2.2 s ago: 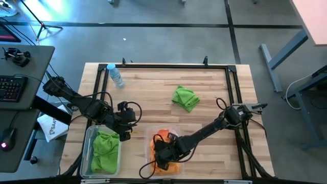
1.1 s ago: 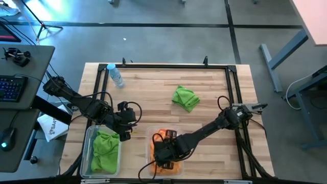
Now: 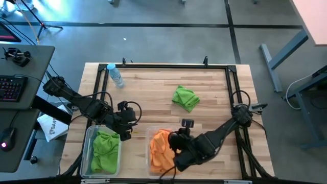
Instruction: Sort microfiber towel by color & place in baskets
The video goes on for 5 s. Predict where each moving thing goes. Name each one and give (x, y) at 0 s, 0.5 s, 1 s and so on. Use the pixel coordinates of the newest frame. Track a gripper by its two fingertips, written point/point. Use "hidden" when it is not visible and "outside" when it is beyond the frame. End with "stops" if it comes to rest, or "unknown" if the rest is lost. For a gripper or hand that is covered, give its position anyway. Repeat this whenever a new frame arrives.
green microfiber towel: (185, 98) (185, 98) (185, 98) (185, 98) (185, 98) (183, 98) (175, 97) (165, 97) (154, 96) (150, 98) (147, 92)
robot's left gripper: (137, 120)/(137, 124) (138, 114)/(139, 118) (140, 104)/(141, 107) (140, 102)/(142, 105) (140, 101)/(142, 104) (140, 101)/(142, 104) (137, 85)/(139, 87) (145, 74)/(147, 77) (151, 72)/(154, 80) (157, 80)/(159, 88) (154, 85)/(154, 86)
robot's right gripper: (175, 136)/(176, 131) (191, 120)/(191, 119) (201, 102)/(201, 102) (195, 109)/(195, 108) (187, 112)/(188, 107) (186, 110)/(186, 110) (181, 88)/(181, 88) (170, 68)/(170, 68) (151, 79)/(151, 78) (150, 73)/(150, 73) (162, 78)/(163, 74)

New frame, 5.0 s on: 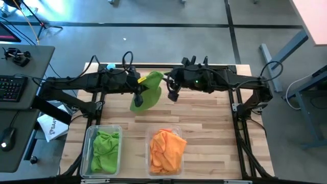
green microfiber towel: (147, 92) (143, 92) (131, 103) (120, 114) (107, 135) (96, 154) (102, 149) (104, 147) stops
robot's left gripper: (154, 85)/(154, 86) (148, 83)/(148, 83) (145, 86)/(145, 86) (129, 100)/(129, 100) (109, 139)/(109, 140) (93, 162)/(93, 162) (108, 146)/(108, 146) (109, 152)/(109, 152) (112, 152)/(112, 152) (113, 149)/(113, 149) (111, 148)/(111, 151)
robot's right gripper: (162, 78)/(163, 74) (186, 92)/(189, 88) (199, 123)/(199, 122) (205, 123)/(205, 122) (204, 123)/(204, 122) (203, 123)/(204, 122) (202, 121)/(202, 121) (201, 120)/(201, 120) (201, 120)/(201, 120) (201, 119)/(201, 118) (200, 115)/(200, 115)

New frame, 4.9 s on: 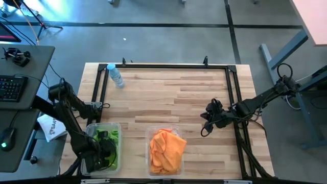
robot's left gripper: (112, 148)/(112, 151) (103, 148)/(103, 152) (98, 147)/(97, 151) (96, 152)/(96, 156) (94, 141)/(95, 144) (104, 146)/(105, 149) (101, 138)/(103, 144) (104, 127)/(106, 133) (121, 96)/(122, 99) (137, 98)/(137, 98) (138, 100)/(138, 100)
robot's right gripper: (200, 116)/(200, 116) (200, 114)/(200, 113) (200, 113)/(200, 112) (200, 111)/(200, 110) (200, 109)/(200, 109) (200, 107)/(200, 107) (199, 108)/(199, 108) (200, 108)/(200, 108) (199, 107)/(199, 106) (197, 104)/(197, 104) (197, 103)/(198, 102)

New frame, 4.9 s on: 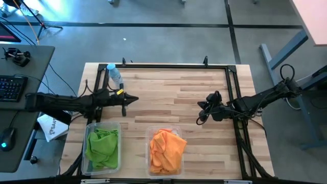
robot's left gripper: (139, 99)/(139, 99) (137, 105)/(137, 105) (132, 108)/(132, 108) (128, 109)/(128, 109) stops
robot's right gripper: (197, 103)/(197, 103) (197, 102)/(198, 102) (198, 102)/(198, 102) (198, 102)/(198, 102) (198, 103)/(198, 103) (198, 103)/(198, 103) (198, 104)/(198, 104) (192, 112)/(192, 112) (197, 106)/(197, 106) (204, 104)/(204, 104) (205, 106)/(205, 106)

